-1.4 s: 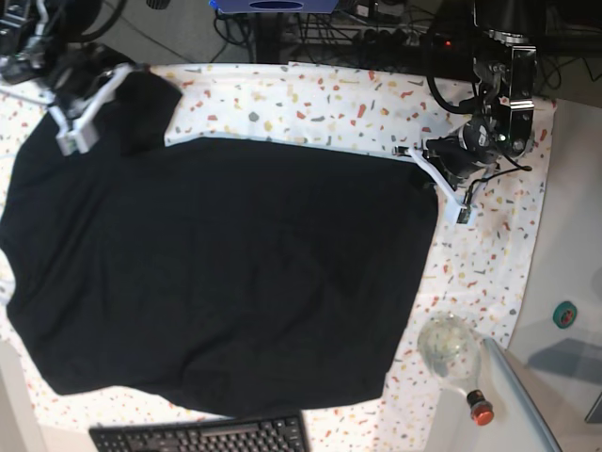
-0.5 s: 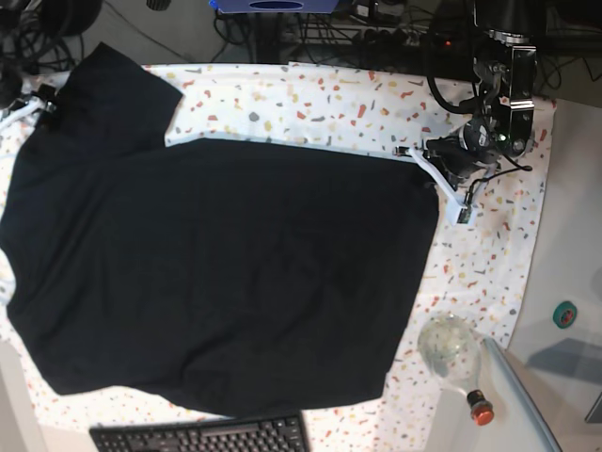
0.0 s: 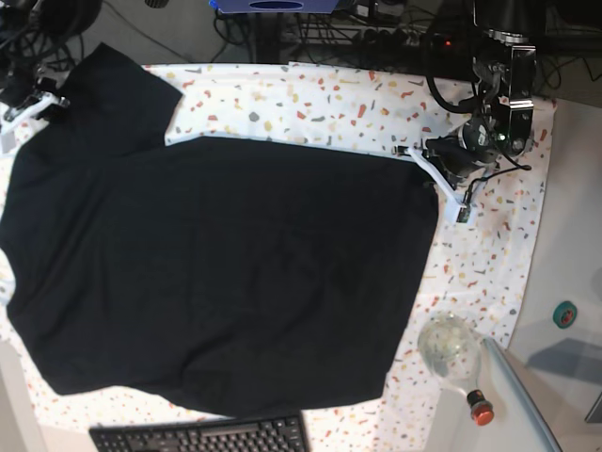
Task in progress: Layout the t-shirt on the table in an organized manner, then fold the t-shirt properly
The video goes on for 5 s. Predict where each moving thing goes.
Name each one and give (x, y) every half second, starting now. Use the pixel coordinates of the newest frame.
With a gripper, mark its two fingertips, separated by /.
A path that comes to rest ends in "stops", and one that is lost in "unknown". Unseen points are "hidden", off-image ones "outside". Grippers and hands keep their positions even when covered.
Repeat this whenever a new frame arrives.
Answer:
black t-shirt: (207, 258) (212, 245) (218, 233) (216, 255) (211, 268) (209, 270) stops
robot's left gripper: (417, 180)/(415, 180) (454, 173)/(453, 174) (448, 156)/(447, 156) (432, 227)/(430, 227) (399, 272)/(398, 272) (397, 277)/(396, 277) (403, 275)/(402, 275) (423, 280)/(384, 294) (482, 197)/(437, 206) (509, 173)/(465, 184) (508, 175)/(464, 186)
robot's right gripper: (59, 119)/(59, 119) (47, 103)/(46, 103) (57, 95)/(56, 95) (29, 183)/(28, 183) (34, 233)/(34, 233) (33, 237)/(32, 236) (27, 241)/(27, 241) (30, 253)/(11, 236) (74, 179)/(53, 162) (103, 158)/(86, 140) (100, 151)/(96, 148)

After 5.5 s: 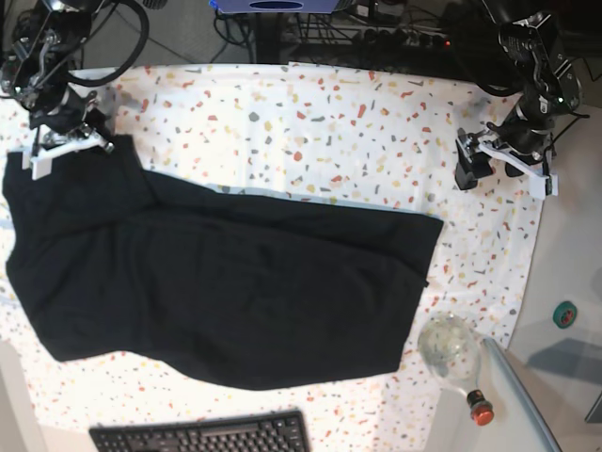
black t-shirt: (210, 273) (214, 276) (214, 276) (214, 276) (214, 274) (214, 271) (217, 264) (235, 287) (229, 319) (216, 329) (202, 339)
robot's left gripper: (506, 175)/(462, 185) (505, 174)/(461, 184) (478, 169)/(433, 175) (451, 218)/(410, 234) (414, 229)/(412, 231) (418, 222)/(417, 223) (425, 212)/(423, 213) (447, 242)/(445, 242) (401, 424)/(399, 424) outside (402, 297)/(400, 298)
robot's right gripper: (96, 152)/(95, 151) (72, 255)/(71, 254) (80, 304)/(54, 289) (71, 221)/(43, 208) (36, 155)/(30, 129) (16, 176)/(14, 151) (12, 162)/(12, 160) outside outside outside outside

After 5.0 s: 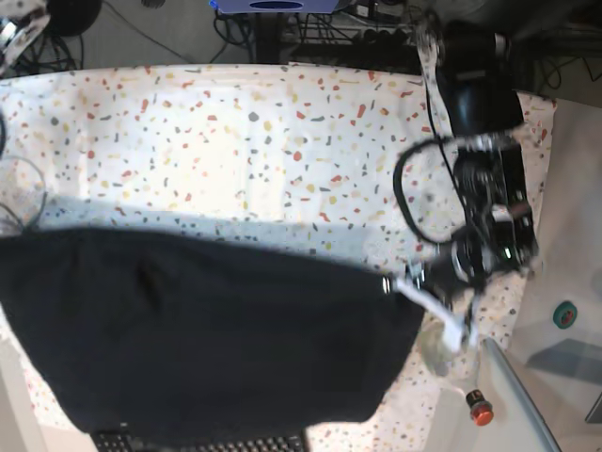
black t-shirt: (202, 339) (216, 292) (229, 245) (238, 217) (239, 210) stops
robot's left gripper: (402, 297)/(400, 298) (426, 187)/(424, 187) (455, 169)/(454, 169) (463, 140)/(461, 140) (462, 122)/(461, 122) (519, 112)/(487, 127) (504, 162)/(504, 162) (473, 144)/(473, 144) (496, 163)/(495, 163) (560, 135)/(560, 135) (560, 131)/(560, 131)
robot's right gripper: outside (24, 140)/(23, 139) (13, 128)/(12, 126) (17, 110)/(16, 109) (21, 107)/(20, 106) (22, 107)/(12, 94) outside (28, 142)/(28, 142) (54, 160)/(38, 157) (210, 159)/(180, 175) (220, 158)/(190, 175)

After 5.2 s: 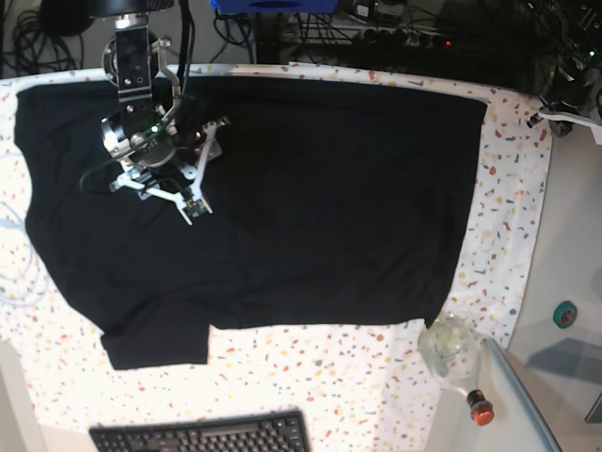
robot's right gripper: (205, 168)/(175, 184) (204, 166)/(203, 166) (203, 184)/(203, 184) (222, 171)/(185, 186) (211, 169)/(208, 171) (209, 170)/(209, 170) (225, 159)/(199, 169) (213, 165)/(212, 166) (211, 184)/(209, 184) (235, 196)/(234, 197) (239, 194)/(238, 194)

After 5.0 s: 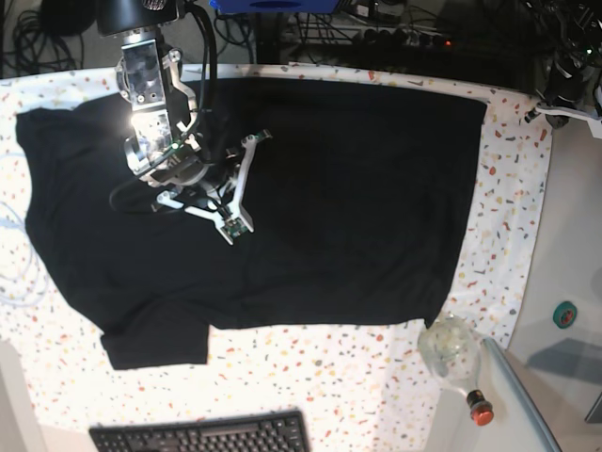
black t-shirt: (242, 209) (242, 209) (242, 209) (240, 221) (245, 216) (245, 216) (246, 195) stops
robot's left gripper: (554, 124)/(554, 124) (525, 155)/(525, 155) (461, 145)/(461, 145) (468, 163)/(468, 163) (490, 149)/(489, 149) (483, 138)/(483, 138) (497, 113)/(497, 113) (534, 127)/(534, 127) (527, 115)/(527, 115) stops
robot's right gripper: (239, 194)/(238, 194) (93, 206)/(63, 206) (31, 137)/(30, 137) (18, 148)/(18, 148) outside (42, 140)/(42, 140) (27, 126)/(27, 126) (129, 212)/(97, 217) (139, 197)/(105, 202) (129, 194)/(128, 194) (130, 215)/(129, 215)

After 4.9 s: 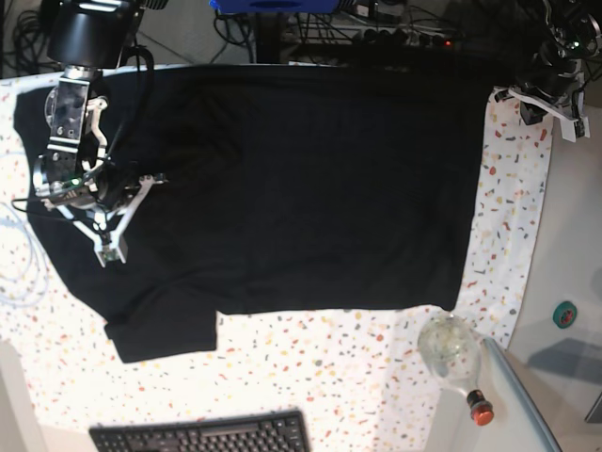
robot's left gripper: (528, 119)/(527, 119) (528, 120)/(527, 120) (525, 120)/(525, 120) (501, 132)/(500, 132) (505, 128)/(505, 128) (465, 146)/(465, 146) (484, 141)/(484, 141) (483, 148)/(483, 148) (440, 121)/(439, 121) (462, 129)/(462, 129) (469, 139)/(469, 139)
robot's right gripper: (128, 211)/(127, 211) (142, 221)/(141, 221) (100, 227)/(79, 228) (56, 140)/(56, 140) (31, 145)/(31, 145) (35, 160)/(35, 160) (44, 146)/(44, 146) (46, 142)/(46, 142) (48, 143)/(48, 143) (53, 140)/(52, 140) (65, 138)/(65, 138)

